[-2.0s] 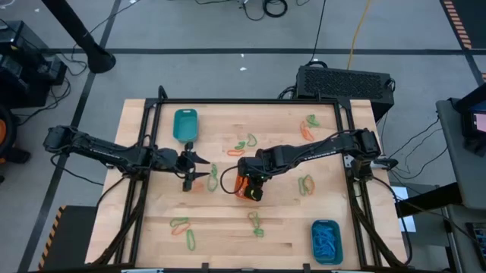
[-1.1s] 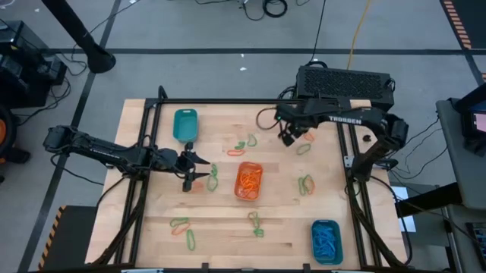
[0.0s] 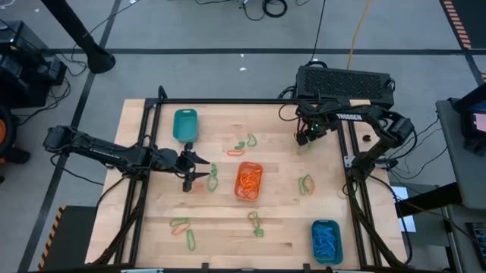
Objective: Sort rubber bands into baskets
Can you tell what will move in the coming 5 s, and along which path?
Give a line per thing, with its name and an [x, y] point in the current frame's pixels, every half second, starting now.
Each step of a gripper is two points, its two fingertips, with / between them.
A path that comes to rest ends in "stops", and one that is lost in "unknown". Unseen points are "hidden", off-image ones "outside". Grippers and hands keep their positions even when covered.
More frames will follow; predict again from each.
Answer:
robot's left gripper: [210, 164]/[210, 174] [210, 164]/[210, 174] [210, 164]/[210, 174] [210, 164]/[210, 174] [210, 164]/[210, 174] [210, 164]/[210, 174] [211, 176]/[208, 186] [219, 195]/[214, 206] [224, 205]/[220, 215] stops
robot's right gripper: [311, 140]/[314, 139] [307, 137]/[307, 137] [283, 139]/[283, 139] [256, 171]/[256, 171] [247, 180]/[247, 179] [256, 187]/[258, 183] [262, 213]/[263, 209] [261, 232]/[260, 227] [261, 223]/[260, 219] [261, 228]/[260, 223] [261, 220]/[260, 220]

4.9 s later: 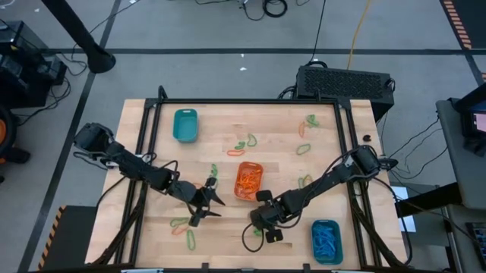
robot's left gripper: [225, 206]/[221, 216] [225, 206]/[221, 216] [224, 206]/[220, 216] [224, 206]/[220, 216] [214, 195]/[211, 206] stops
robot's right gripper: [260, 221]/[259, 219] [261, 211]/[261, 211] [246, 200]/[246, 200] [249, 183]/[249, 182] [264, 181]/[264, 176] [300, 186]/[303, 182] [309, 192]/[312, 190] [309, 193]/[312, 191] [309, 193]/[312, 190] [310, 194]/[313, 191] [319, 194]/[320, 194]

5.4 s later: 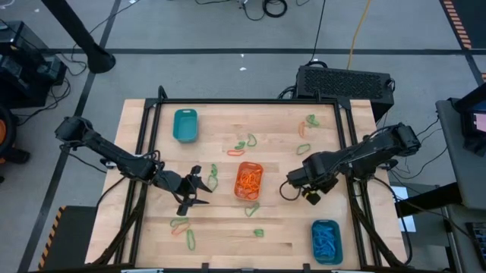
orange rubber band: hidden [196, 187] [196, 187] [196, 187] [196, 187] hidden hidden [216, 193] [219, 199] stops
robot's left gripper: [212, 193]/[209, 203] [211, 181]/[211, 191] [198, 178]/[200, 188] [195, 182]/[197, 191] [195, 184]/[197, 193] [197, 187]/[197, 189] [203, 188]/[203, 188] [215, 197]/[215, 197] [218, 201]/[218, 201] stops
robot's right gripper: [330, 188]/[330, 188] [274, 184]/[274, 184] [253, 188]/[253, 188] [251, 175]/[252, 171] [247, 177]/[249, 171] [244, 179]/[246, 173] [236, 185]/[237, 178] [225, 193]/[226, 185] [222, 207]/[220, 192] [222, 204]/[220, 196] [222, 201]/[222, 201]

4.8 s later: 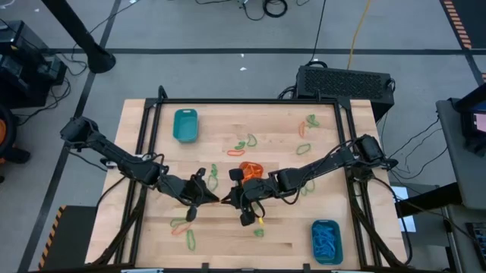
orange rubber band: [181, 228] [181, 228] [181, 228] [181, 228] [181, 228] [181, 228] [181, 228] [181, 228] [182, 228] [191, 224] [202, 221]
robot's left gripper: [219, 200]/[219, 201] [214, 197]/[212, 208] [199, 216]/[196, 227] [182, 235]/[179, 245] [179, 244]/[176, 255] [178, 239]/[176, 251] [177, 237]/[175, 249] [179, 229]/[177, 241] [178, 230]/[177, 237] [177, 237]/[177, 237] [191, 227]/[191, 227]
robot's right gripper: [221, 202]/[221, 201] [233, 193]/[233, 193] [246, 182]/[246, 182] [249, 179]/[249, 179] [248, 174]/[250, 170] [241, 185]/[242, 179] [240, 186]/[241, 181] [240, 186]/[241, 181] [240, 186]/[241, 181] [238, 187]/[239, 181] [225, 203]/[224, 196]

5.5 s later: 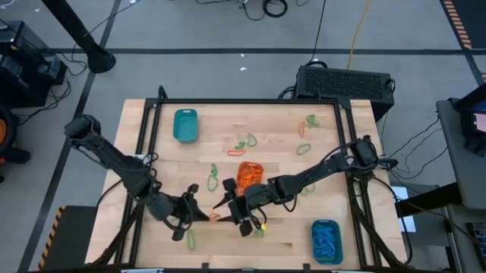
orange rubber band: [213, 217] [215, 212] [225, 202] hidden hidden hidden [247, 183] stops
robot's left gripper: [209, 220]/[209, 220] [213, 216]/[213, 216] [212, 209]/[211, 215] [205, 181]/[206, 188] [200, 161]/[203, 168] [204, 173]/[204, 180] stops
robot's right gripper: [216, 219]/[213, 208] [217, 213]/[214, 207] [222, 205]/[222, 205] [245, 180]/[245, 180] [247, 174]/[247, 173] [247, 178]/[248, 171] [237, 159]/[241, 151] [226, 156]/[229, 148] [228, 156]/[231, 149] [232, 152]/[232, 151] [227, 147]/[227, 147]

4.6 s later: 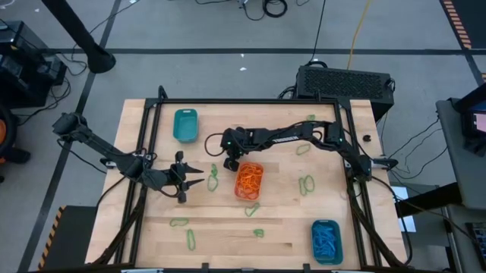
robot's left gripper: [204, 172]/[204, 180] [204, 173]/[204, 180] [205, 176]/[205, 183] [216, 183]/[216, 190] [219, 184]/[219, 191] [221, 181]/[222, 188] [223, 179]/[224, 185] [234, 185]/[236, 191] [231, 185]/[232, 192] [212, 173]/[214, 180] [209, 170]/[211, 177]
robot's right gripper: [232, 151]/[232, 151] [225, 148]/[225, 148] [235, 180]/[235, 180] [244, 180]/[244, 180] [249, 179]/[250, 175] [265, 177]/[267, 172] [276, 176]/[276, 176] [267, 171]/[267, 171] [274, 165]/[274, 165] [294, 139]/[294, 139] [298, 134]/[303, 130]

